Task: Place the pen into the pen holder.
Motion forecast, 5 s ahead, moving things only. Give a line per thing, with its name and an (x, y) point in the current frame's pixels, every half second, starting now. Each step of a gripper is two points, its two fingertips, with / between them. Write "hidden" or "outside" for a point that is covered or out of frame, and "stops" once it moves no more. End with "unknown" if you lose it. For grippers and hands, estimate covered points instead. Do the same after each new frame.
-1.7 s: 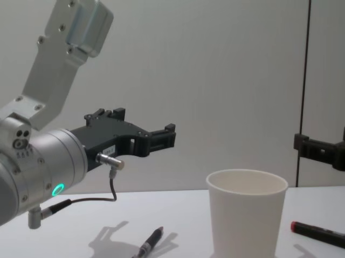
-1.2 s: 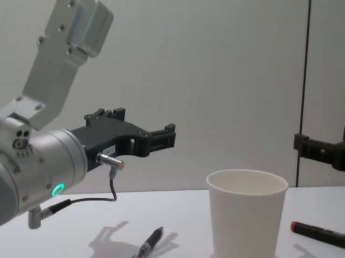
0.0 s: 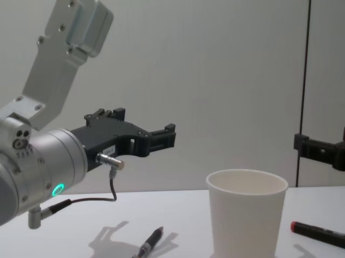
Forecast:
right gripper: (297, 141)/(344, 134) (297, 144)/(344, 137) (297, 147)/(344, 140) (296, 153)/(342, 146) (296, 175)/(336, 165) (295, 195)/(330, 182) (293, 207)/(328, 191) (291, 218)/(325, 199) (291, 229)/(323, 207) (293, 235)/(317, 218) (297, 236)/(311, 225)

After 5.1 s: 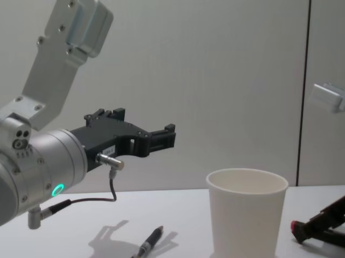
black marker with red ends: (333, 238) (333, 239) (333, 239) (329, 231) (323, 201) (321, 168) (319, 137) (293, 112) (254, 80) (223, 64) (215, 79)
right gripper: (298, 236)/(309, 226) (302, 233)/(307, 227) (302, 233)/(307, 227) (300, 224)/(305, 218) (294, 188)/(300, 183) (291, 151)/(298, 146) (288, 114)/(297, 109) (261, 84)/(271, 80) (223, 48)/(234, 45) (191, 27)/(203, 23) (180, 39)/(192, 35)

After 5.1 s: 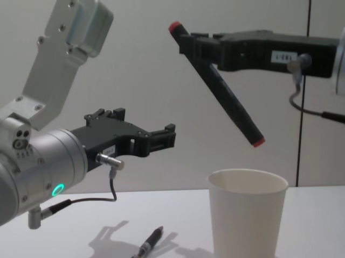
black marker with red ends: (217, 84) (221, 108) (219, 133) (219, 149) (224, 158) (227, 185) (229, 194) (231, 197) stops
left gripper: (120, 114)/(171, 131) (120, 114)/(171, 131) (120, 114)/(171, 131) (120, 114)/(171, 131) (120, 114)/(171, 131) (120, 114)/(171, 131) (120, 114)/(171, 131) (120, 114)/(171, 131) (121, 114)/(172, 130) (122, 113)/(173, 129) (125, 121)/(176, 137)
right gripper: (182, 45)/(194, 41) (187, 71)/(199, 67) (184, 97)/(196, 93) (184, 115)/(196, 110) (191, 125)/(202, 119) (192, 129)/(207, 122) (200, 124)/(224, 111) (208, 116)/(244, 97) (249, 139)/(284, 123) (297, 171)/(330, 160) (335, 210)/(344, 199)

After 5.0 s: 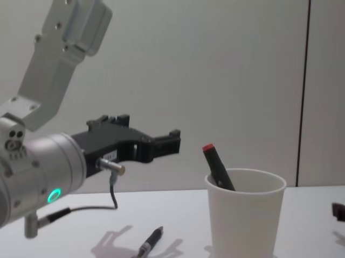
left gripper: (125, 121)/(176, 137) (112, 150)/(168, 163) (106, 163)/(163, 174) (111, 167)/(169, 177) (116, 185)/(175, 196) (113, 206)/(172, 222) (111, 226)/(170, 249) (128, 181)/(182, 206) (142, 167)/(191, 193) (132, 173)/(181, 198) (123, 189)/(176, 210)
right gripper: (335, 210)/(344, 199) outside outside (333, 167)/(344, 159) (312, 99)/(344, 92) (303, 71)/(340, 64) (294, 44)/(335, 36) (293, 40)/(334, 31) stops

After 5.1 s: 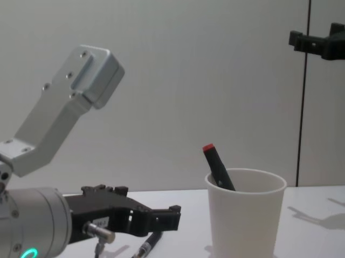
left gripper: (122, 192)/(175, 213) (118, 209)/(174, 226) (115, 222)/(172, 239) (114, 232)/(172, 250) (113, 235)/(172, 253) (114, 239)/(174, 257) (114, 243)/(175, 257) (107, 247)/(168, 257) (105, 248)/(165, 257) (109, 252)/(169, 257) (114, 256)/(172, 257)

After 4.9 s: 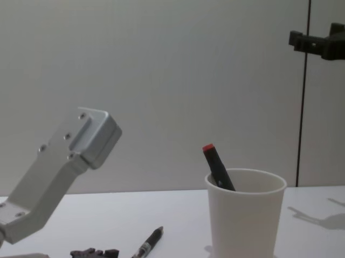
ballpoint pen with black grip: (144, 250) (145, 250) (149, 251) (159, 252) (166, 253) (169, 253) (170, 254) (167, 252) stops
left gripper: (112, 256)/(172, 257) (121, 257)/(168, 257) (130, 257)/(162, 257) (135, 257)/(155, 257) (138, 256)/(150, 257) (137, 251)/(150, 254) (135, 240)/(148, 246) (126, 227)/(140, 232) (114, 221)/(147, 232) (110, 221)/(156, 236) (106, 220)/(164, 239)

